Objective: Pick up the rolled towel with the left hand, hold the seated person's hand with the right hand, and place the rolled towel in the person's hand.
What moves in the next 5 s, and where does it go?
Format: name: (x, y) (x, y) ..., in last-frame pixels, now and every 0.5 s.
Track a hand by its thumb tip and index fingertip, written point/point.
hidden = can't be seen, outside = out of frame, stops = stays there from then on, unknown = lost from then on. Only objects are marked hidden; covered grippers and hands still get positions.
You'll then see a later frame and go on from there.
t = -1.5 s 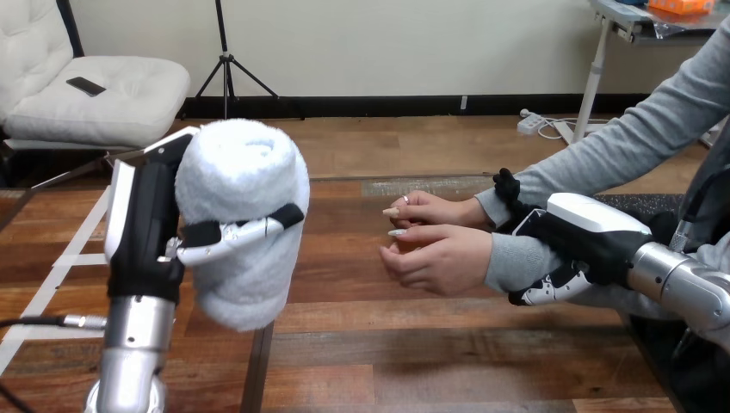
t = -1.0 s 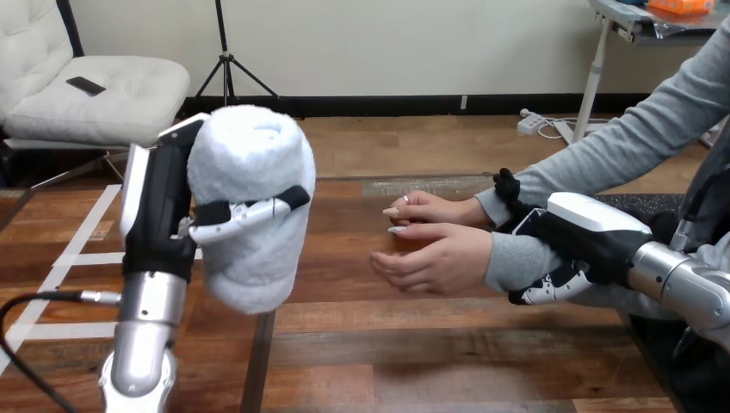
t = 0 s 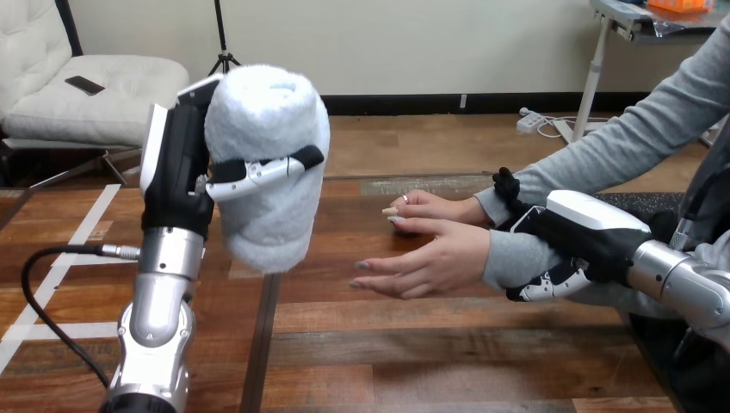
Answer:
rolled white towel: (267, 168) (268, 164) (268, 161) (269, 157) (274, 159) (279, 160) (288, 161) (298, 162) (306, 164) (320, 164) (335, 164)
left robot hand: (321, 154)/(269, 89) (321, 151)/(270, 86) (322, 148)/(271, 82) (323, 145)/(271, 79) (328, 145)/(277, 79) (333, 145)/(281, 79) (341, 146)/(290, 80) (352, 148)/(300, 83) (360, 148)/(308, 84) (373, 148)/(322, 85) (388, 148)/(335, 87)
right robot hand: (508, 294)/(506, 237) (505, 294)/(504, 236) (501, 294)/(502, 235) (498, 293)/(500, 234) (491, 291)/(493, 231) (483, 288)/(485, 228) (474, 287)/(478, 227) (466, 286)/(471, 226) (462, 286)/(468, 226) stops
human hand on the left: (389, 219)/(357, 265) (387, 217)/(354, 263) (385, 214)/(352, 261) (383, 212)/(349, 259) (378, 208)/(345, 253) (369, 203)/(337, 254) (361, 201)/(328, 256) (356, 196)/(321, 257) (358, 193)/(320, 259) (362, 197)/(320, 256) (370, 199)/(324, 253)

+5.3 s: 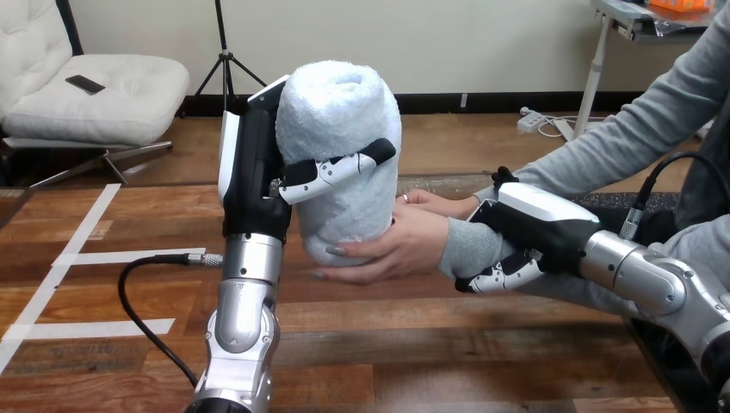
left robot hand: (392, 147)/(339, 87) (391, 147)/(337, 88) (389, 146)/(335, 89) (390, 147)/(336, 89) (391, 148)/(337, 90) (390, 148)/(336, 91) (390, 148)/(336, 91) (389, 148)/(335, 91) (388, 149)/(335, 92) (382, 144)/(333, 88) (373, 135)/(331, 81)
right robot hand: (456, 284)/(464, 226) (455, 282)/(463, 224) (454, 280)/(462, 221) (455, 280)/(462, 221) (450, 278)/(461, 220) (441, 273)/(460, 216) (438, 264)/(455, 206) (437, 264)/(454, 206) (438, 264)/(454, 206) (437, 262)/(454, 206) (435, 258)/(454, 204)

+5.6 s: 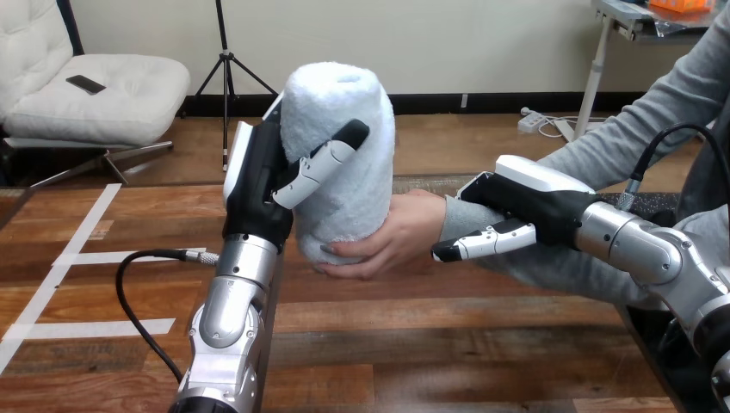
rolled white towel: (338, 165) (345, 161) (347, 155) (349, 147) (355, 144) (359, 151) (363, 157) (366, 165) (372, 175) (383, 183) (395, 192)
left robot hand: (363, 124)/(328, 73) (334, 108)/(323, 52) (316, 99)/(312, 41) (310, 101)/(305, 40) (300, 105)/(293, 42) (287, 107)/(281, 46) (274, 112)/(269, 51) (261, 124)/(258, 60) (251, 149)/(253, 81) (242, 188)/(251, 117) (233, 226)/(249, 154)
right robot hand: (433, 252)/(454, 202) (433, 250)/(454, 201) (433, 244)/(453, 197) (434, 232)/(446, 190) (437, 214)/(436, 180) (444, 194)/(432, 169) (458, 172)/(433, 152) (484, 152)/(441, 126) (513, 156)/(448, 117) (543, 179)/(457, 132) (573, 201)/(466, 146)
human hand on the left: (373, 199)/(326, 246) (378, 194)/(329, 243) (380, 189)/(331, 236) (382, 183)/(332, 230) (387, 182)/(336, 228) (390, 189)/(341, 233) (394, 196)/(345, 238) (397, 206)/(348, 245) (402, 215)/(354, 252) (412, 226)/(363, 256) (421, 237)/(372, 260)

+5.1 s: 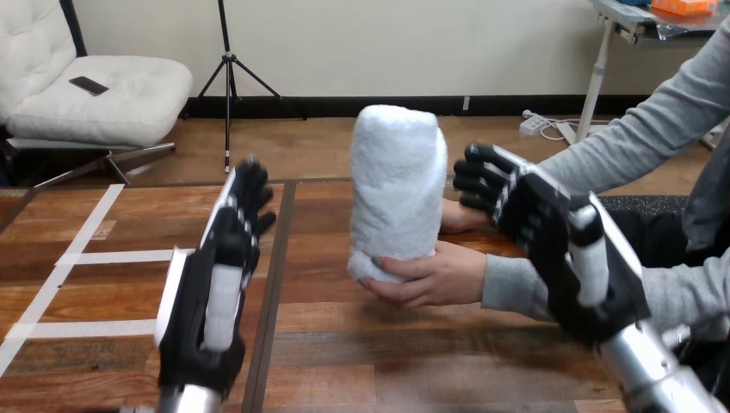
rolled white towel: (397, 194) (409, 192) (423, 192) (434, 197) (435, 201) (431, 203) (425, 209) (422, 212) stops
left robot hand: (232, 234)/(249, 161) (211, 264)/(246, 184) (205, 259)/(254, 153) (213, 259)/(270, 144) (218, 256)/(274, 144) (219, 255)/(275, 145) (216, 257)/(277, 145) (221, 268)/(274, 141) (224, 275)/(274, 139) (222, 273)/(273, 139) (219, 270)/(272, 139)
right robot hand: (579, 205)/(468, 149) (617, 244)/(480, 176) (658, 252)/(498, 165) (662, 248)/(491, 153) (660, 248)/(489, 154) (660, 248)/(488, 155) (658, 248)/(487, 156) (654, 248)/(486, 157) (652, 248)/(486, 156) (648, 249)/(483, 158) (642, 250)/(476, 161)
human hand on the left: (423, 240)/(374, 261) (431, 240)/(384, 254) (441, 240)/(395, 254) (452, 242)/(407, 261) (454, 244)/(409, 264) (450, 245)/(404, 265) (445, 248)/(398, 270) (441, 249)/(395, 272) (440, 250)/(395, 273) stops

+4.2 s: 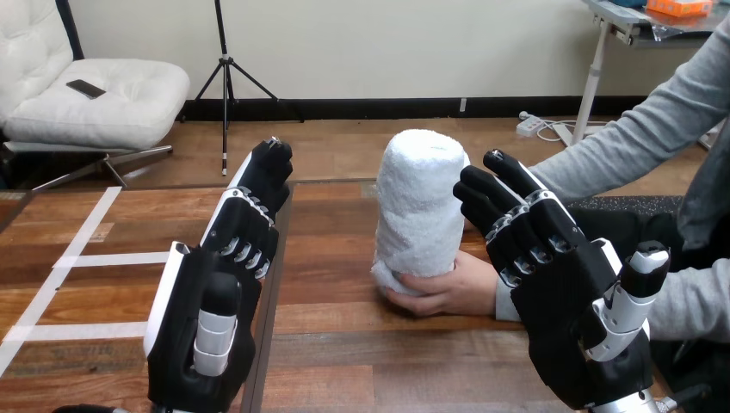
left robot hand: (224, 275)/(275, 139) (220, 272)/(272, 139) (220, 270)/(272, 139) (223, 268)/(273, 140) (230, 269)/(275, 141) (240, 271)/(280, 143) (250, 274)/(285, 145) stops
right robot hand: (652, 248)/(487, 155) (645, 249)/(480, 159) (642, 251)/(475, 162) (644, 252)/(475, 163) (648, 252)/(477, 163) (651, 252)/(480, 164) stops

